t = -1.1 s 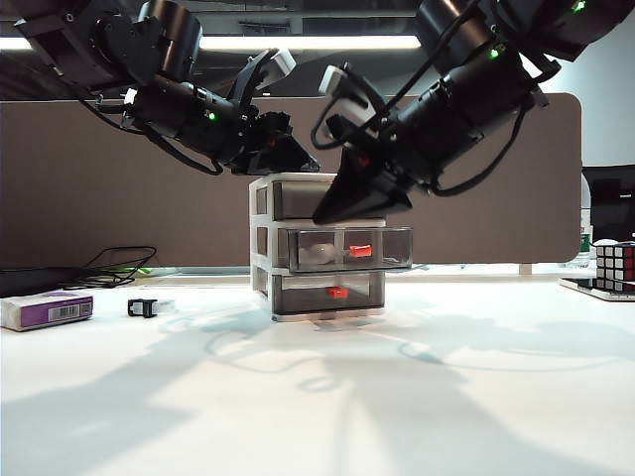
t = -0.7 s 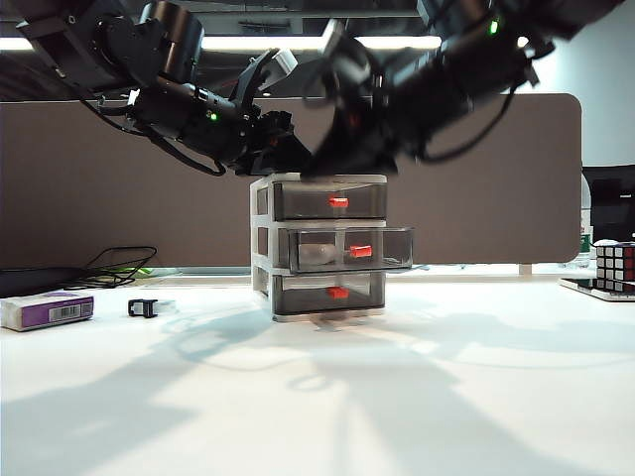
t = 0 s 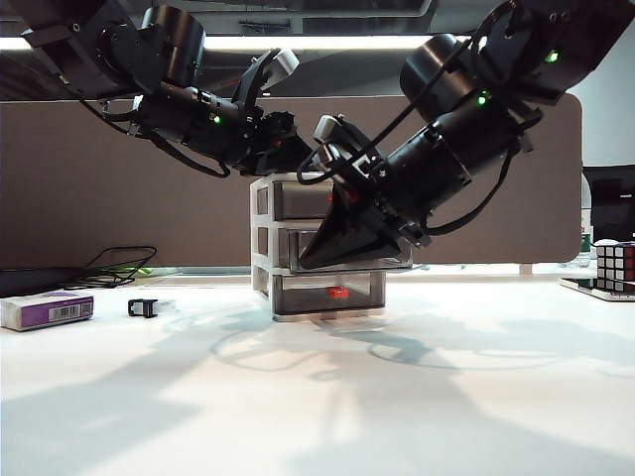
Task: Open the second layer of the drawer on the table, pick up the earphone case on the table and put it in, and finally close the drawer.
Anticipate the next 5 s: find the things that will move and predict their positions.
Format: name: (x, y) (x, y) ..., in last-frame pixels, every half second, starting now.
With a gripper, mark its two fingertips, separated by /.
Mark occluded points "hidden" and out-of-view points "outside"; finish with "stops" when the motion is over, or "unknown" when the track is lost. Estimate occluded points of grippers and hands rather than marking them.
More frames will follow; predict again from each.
translucent middle drawer with red handle: (340, 249) (324, 246) (321, 247) stops
robot's left gripper: (314, 176)/(326, 174) (315, 176)/(327, 174) (315, 176)/(327, 175) (262, 157)/(263, 157) (139, 47)/(140, 47) (14, 93)/(17, 93) outside outside outside outside outside
robot's right gripper: (307, 261)/(307, 261) (298, 256)/(298, 256) (304, 248)/(304, 248) (320, 158)/(320, 158) (383, 114)/(383, 114) (451, 158)/(451, 158) (487, 180)/(487, 180) (574, 155)/(574, 155) outside outside outside

